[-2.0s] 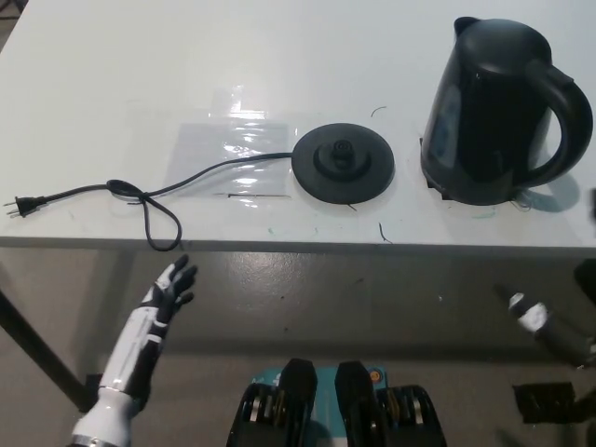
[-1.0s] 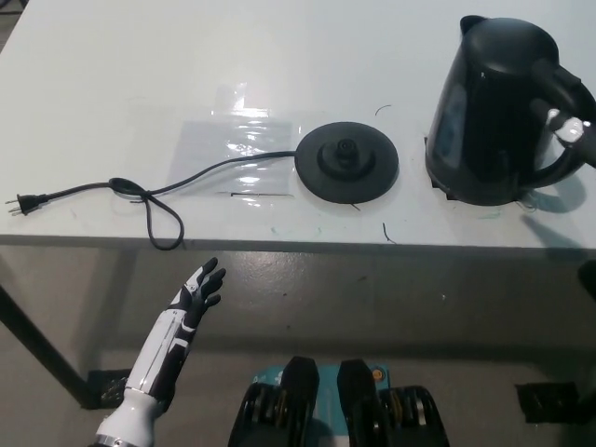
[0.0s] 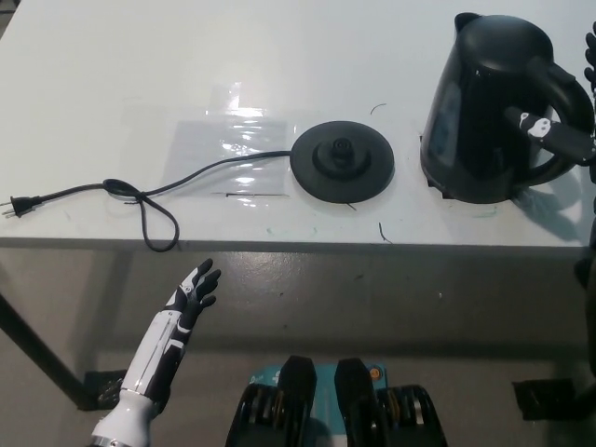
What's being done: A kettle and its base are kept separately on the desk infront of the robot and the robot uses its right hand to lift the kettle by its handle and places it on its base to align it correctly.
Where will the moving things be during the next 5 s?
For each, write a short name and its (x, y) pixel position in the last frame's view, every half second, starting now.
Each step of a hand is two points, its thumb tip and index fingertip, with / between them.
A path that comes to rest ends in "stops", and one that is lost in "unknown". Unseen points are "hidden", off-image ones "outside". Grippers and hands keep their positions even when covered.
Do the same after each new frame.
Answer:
black electric kettle: (499, 113) (499, 113) (499, 113) (499, 113) (527, 110) (536, 109) (519, 94) (486, 27) (415, 35) (357, 48) (347, 63)
left robot hand: (181, 290)/(210, 261) (180, 289)/(210, 260) (181, 286)/(210, 258) (179, 284)/(208, 256) (176, 278)/(205, 251) (173, 274)/(202, 247) (174, 275)/(203, 248) (174, 271)/(203, 244) (175, 271)/(205, 244) (178, 273)/(208, 245) (180, 274)/(210, 247)
right robot hand: (508, 112)/(594, 24) (511, 109)/(594, 36) (508, 124)/(594, 49) (533, 129)/(594, 69) (581, 107)/(594, 61) (590, 105)/(594, 58) (571, 88)/(594, 37) (545, 11)/(559, 0) (475, 0)/(498, 0) (405, 9)/(424, 0) (382, 31)/(400, 0)

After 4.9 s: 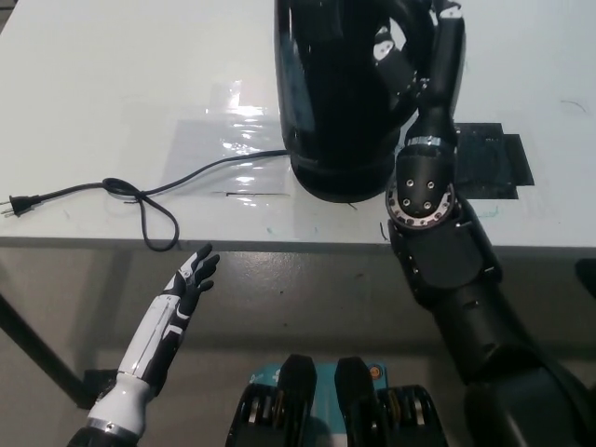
black electric kettle: (347, 61) (346, 69) (355, 79) (356, 95) (347, 105) (347, 105) (349, 105) (352, 106) stops
left robot hand: (180, 274)/(210, 247) (180, 274)/(210, 247) (180, 274)/(210, 247) (180, 273)/(210, 246) (181, 270)/(210, 243) (183, 271)/(213, 244) (183, 273)/(214, 246) (183, 273)/(214, 246) (183, 273)/(215, 247) (183, 273)/(214, 247) (169, 267)/(199, 240)
right robot hand: (384, 29)/(402, 0) (374, 38)/(388, 0) (386, 52)/(401, 3) (398, 82)/(418, 34) (388, 96)/(406, 53) (387, 105)/(441, 38) (387, 117)/(435, 43) (393, 66)/(446, 15) (417, 49)/(484, 0) (484, 136)/(561, 63) (506, 289)/(581, 193)

